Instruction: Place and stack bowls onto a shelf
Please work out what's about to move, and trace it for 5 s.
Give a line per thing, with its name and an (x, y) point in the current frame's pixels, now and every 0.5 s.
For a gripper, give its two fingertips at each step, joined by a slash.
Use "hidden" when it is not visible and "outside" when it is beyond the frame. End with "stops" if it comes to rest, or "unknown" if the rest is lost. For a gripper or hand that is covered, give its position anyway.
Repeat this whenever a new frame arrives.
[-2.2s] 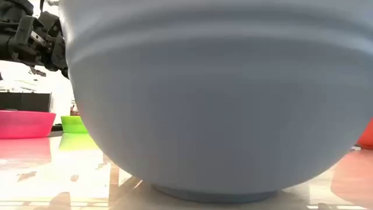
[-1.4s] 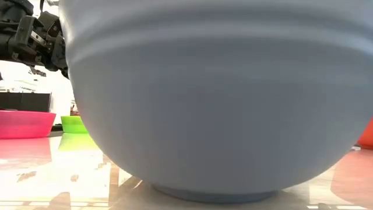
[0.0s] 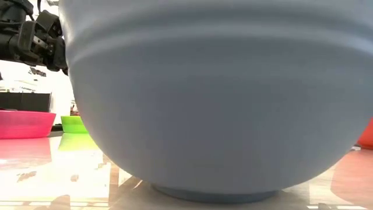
green plastic bowl: (85, 124) (85, 124) (85, 124) (85, 124) (85, 124) (85, 124) (79, 124) (72, 124) (73, 117) (83, 101) hidden
black robot gripper: (82, 78)/(89, 77) (87, 85)/(94, 82) (91, 86)/(99, 82) (80, 107)/(94, 104) (83, 110)/(97, 107) (74, 116)/(89, 116) (66, 118)/(77, 117) (58, 120)/(65, 117) (58, 111)/(63, 109) (70, 86)/(75, 85) (79, 61)/(83, 59)

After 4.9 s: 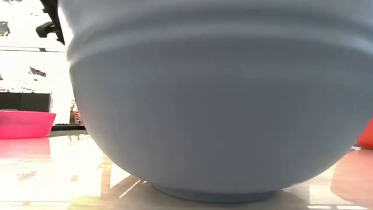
pink plastic bowl: (20, 124) (20, 124) (20, 124) (20, 124) (20, 124) (20, 124) (20, 124) (20, 124) (21, 124) (23, 124) (39, 111)
black robot gripper: (79, 61)/(83, 59) outside outside outside outside outside outside (56, 64)/(63, 59) (50, 86)/(55, 83) (42, 115)/(46, 114) (44, 112)/(47, 110)

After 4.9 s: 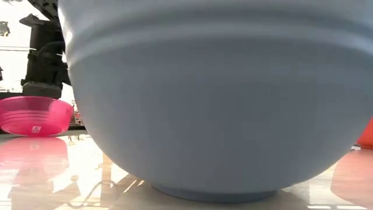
pink plastic bowl: (34, 116) (59, 93) hidden hidden hidden hidden hidden hidden hidden hidden hidden
black robot gripper: (38, 117)/(42, 116) (66, 89)/(69, 88) outside outside outside outside outside outside outside outside outside

